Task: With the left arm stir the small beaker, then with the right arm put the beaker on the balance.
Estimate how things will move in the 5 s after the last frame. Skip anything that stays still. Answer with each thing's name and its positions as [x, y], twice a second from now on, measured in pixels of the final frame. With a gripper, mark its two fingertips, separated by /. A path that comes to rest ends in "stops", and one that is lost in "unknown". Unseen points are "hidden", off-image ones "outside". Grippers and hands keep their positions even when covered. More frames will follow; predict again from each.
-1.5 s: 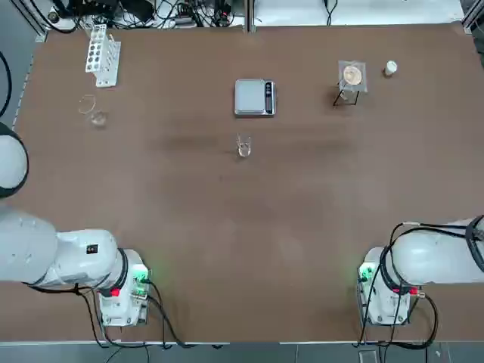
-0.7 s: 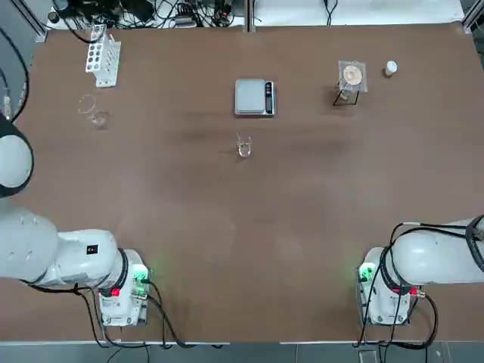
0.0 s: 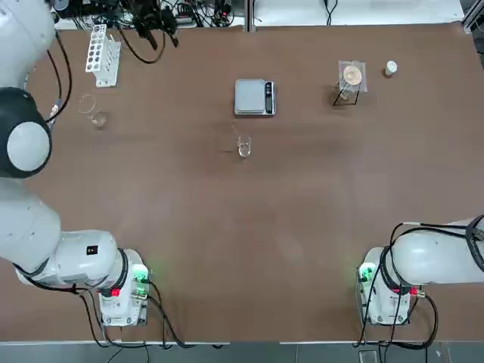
left gripper: [155, 48]/[176, 45] [177, 69]/[197, 65] [200, 91]/[218, 85] [209, 103]/[228, 97] [219, 115]/[238, 109] [226, 124]/[242, 120] [231, 131]/[245, 128] [233, 133]/[244, 131] stops

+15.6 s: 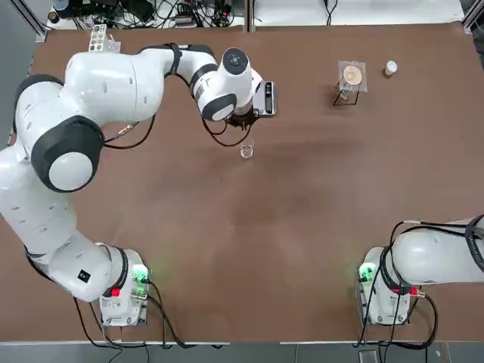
left gripper: [242, 130]/[246, 130] [244, 130]/[248, 130] [244, 129]/[248, 129] [243, 128]/[247, 128] [243, 127]/[247, 127] [242, 127]/[246, 127] [244, 126]/[248, 126] [243, 125]/[247, 125] [243, 128]/[247, 128] [243, 127]/[247, 127] [241, 120]/[245, 120]

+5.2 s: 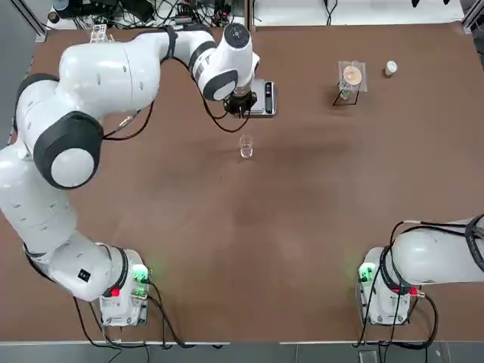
glass stirring rod: [244, 129] [244, 129] [242, 117] [206, 84] [167, 68] [125, 67] [83, 65] [67, 69] [69, 78] [73, 89] [79, 98]
left gripper: [240, 118]/[244, 118] [241, 118]/[245, 118] [237, 105]/[241, 105] [201, 72]/[205, 71] [159, 54]/[163, 53] [115, 51]/[119, 50] [71, 48]/[74, 46] [54, 51]/[57, 48] [56, 62]/[59, 59] [60, 74]/[63, 71] [65, 84]/[68, 81]
right gripper: [414, 6]/[446, 4] [413, 7]/[444, 4] [411, 8]/[442, 5] [411, 8]/[442, 5] [401, 12]/[428, 11] [380, 21]/[397, 22] [359, 30]/[366, 33] [335, 40]/[337, 44] [311, 51]/[314, 55] [299, 57]/[298, 71] [292, 66]/[288, 88]

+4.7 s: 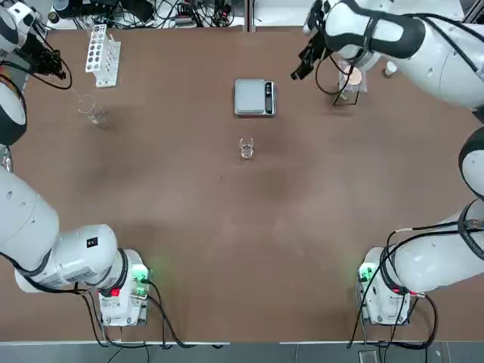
glass stirring rod: [76, 93] [81, 102] [86, 109] [88, 109] [90, 109] [91, 110] [91, 106] stops
left gripper: [62, 79]/[65, 76] [67, 87]/[71, 84] [72, 95]/[75, 92] [73, 95]/[76, 92] [76, 96]/[79, 92] [76, 97]/[80, 93] [70, 94]/[78, 89] [48, 74]/[67, 67] [50, 49]/[72, 43] [57, 23]/[82, 20] outside
right gripper: [298, 57]/[293, 79] [288, 72]/[284, 94] [280, 86]/[278, 109] [278, 102]/[278, 126] [276, 110]/[275, 134] [273, 121]/[274, 145] [271, 133]/[272, 157] [264, 135]/[265, 158] [259, 140]/[259, 163] [254, 145]/[254, 169] [253, 143]/[253, 166]

